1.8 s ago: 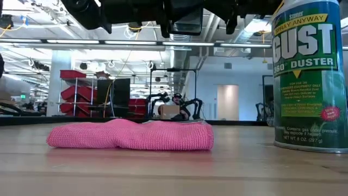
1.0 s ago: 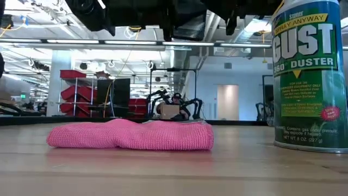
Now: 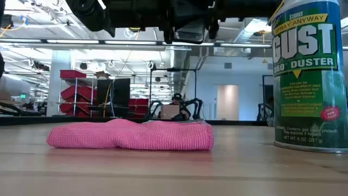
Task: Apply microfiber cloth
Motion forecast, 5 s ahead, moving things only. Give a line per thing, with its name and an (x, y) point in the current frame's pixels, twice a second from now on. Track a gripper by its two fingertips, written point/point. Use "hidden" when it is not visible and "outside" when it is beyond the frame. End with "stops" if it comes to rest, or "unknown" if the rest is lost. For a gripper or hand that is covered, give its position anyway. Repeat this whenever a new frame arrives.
black smartphone: (191, 16) (192, 15) (194, 20) (195, 24) (196, 25) (197, 24) (198, 21) (198, 21) (198, 22) stops
left gripper: (207, 12)/(196, 20) (207, 11)/(196, 20) (208, 20)/(195, 27) (205, 21)/(195, 27) (197, 18)/(194, 22) (197, 20)/(195, 23) (197, 19)/(195, 22) (197, 19)/(195, 21) (197, 20)/(195, 23) stops
right gripper: (185, 5)/(184, 8) (186, 4)/(185, 7) (187, 8)/(186, 11) (186, 9)/(185, 11) (185, 9)/(184, 12) (184, 7)/(184, 10) (184, 4)/(184, 8) (185, 4)/(184, 8) (190, 7)/(187, 12) (204, 11)/(199, 17) (235, 9)/(234, 14)

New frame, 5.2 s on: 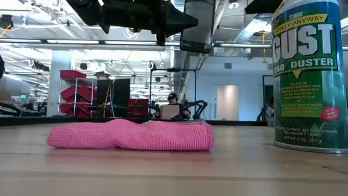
black smartphone: (198, 24) (204, 36) (215, 42) (225, 47) (224, 48) (226, 47) (234, 48) (243, 49) (248, 49) (247, 49) (244, 53)
left gripper: (198, 22)/(196, 24) (204, 37)/(202, 39) (215, 42)/(212, 44) (225, 47)/(222, 48) (224, 50)/(221, 51) (226, 48)/(223, 50) (235, 49)/(232, 50) (243, 50)/(240, 51) (249, 50)/(245, 51) (248, 50)/(245, 51) (246, 54)/(242, 55)

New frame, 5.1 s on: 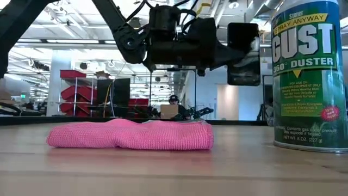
black smartphone: (244, 54) (244, 53) (239, 56) (234, 55) (228, 50) (225, 46) (226, 45) (232, 41) (239, 53) (241, 50) (241, 49)
left gripper: (245, 55)/(242, 56) (246, 54)/(243, 56) (240, 57)/(237, 58) (235, 55)/(232, 57) (230, 51)/(227, 52) (227, 47)/(224, 48) (228, 45)/(225, 46) (234, 43)/(231, 45) (240, 54)/(237, 55) (242, 50)/(239, 51) (243, 50)/(239, 51)

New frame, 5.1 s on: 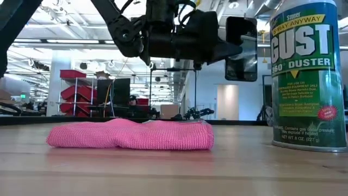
black smartphone: (241, 49) (241, 49) (221, 57) (201, 51) (172, 46) (156, 51) (141, 56) (135, 59) (135, 60) (135, 63) (134, 66)
left gripper: (243, 50)/(239, 51) (243, 50)/(240, 51) (223, 57)/(220, 58) (201, 51)/(199, 52) (172, 47)/(171, 48) (156, 52)/(156, 53) (141, 57)/(142, 58) (135, 60)/(136, 61) (135, 60)/(136, 61) (135, 63)/(136, 64) (134, 66)/(135, 67)
right gripper: outside outside outside outside outside outside (160, 46)/(158, 58) (159, 50)/(157, 62) (146, 75)/(146, 81) (139, 106)/(140, 104) (139, 124)/(140, 117)

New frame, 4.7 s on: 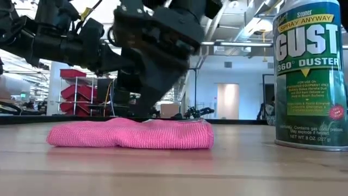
black smartphone: (134, 64) (134, 66) (134, 67) (132, 53) (136, 19) (139, 8) (139, 11) (140, 16) (140, 22) stops
pink microfiber cloth: (130, 135) (130, 134) (112, 131) (108, 71) (137, 22) (151, 15) (148, 17) (147, 13) (146, 9) (144, 9) (147, 9)
left gripper: (134, 64)/(135, 65) (134, 66)/(135, 68) (134, 67)/(135, 68) (132, 53)/(133, 54) (136, 19)/(137, 21) (139, 8)/(139, 11) (139, 11)/(140, 14) (140, 16)/(140, 19) (140, 22)/(140, 24) stops
right gripper: (139, 116)/(140, 112) (139, 130)/(140, 121) (124, 131)/(128, 126) (110, 51)/(117, 57) (135, 8)/(137, 12) (148, 2)/(149, 5) (147, 4)/(148, 8) (145, 2)/(146, 6) (143, 0)/(144, 4) (140, 2)/(142, 5) (143, 1)/(144, 3)

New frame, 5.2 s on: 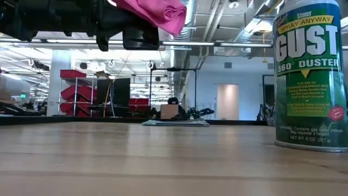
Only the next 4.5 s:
black smartphone: (141, 22) (140, 25) (139, 25) (138, 13) (136, 15) (135, 18) (133, 23) stops
pink microfiber cloth: (151, 5) (153, 9) (151, 34) (156, 65) (146, 64) (136, 75) (123, 123) (115, 124) (110, 125) (110, 125)
left gripper: (140, 21)/(141, 23) (140, 23)/(140, 25) (139, 23)/(139, 26) (138, 10)/(138, 13) (136, 13)/(137, 15) (134, 16)/(135, 19) (133, 21)/(134, 24) stops
right gripper: (147, 0)/(148, 0) (151, 3)/(152, 4) (151, 23)/(152, 27) (153, 53)/(154, 57) (147, 41)/(149, 47) (138, 49)/(141, 55) (121, 109)/(128, 109) (98, 69)/(113, 72) (83, 45)/(104, 50) outside

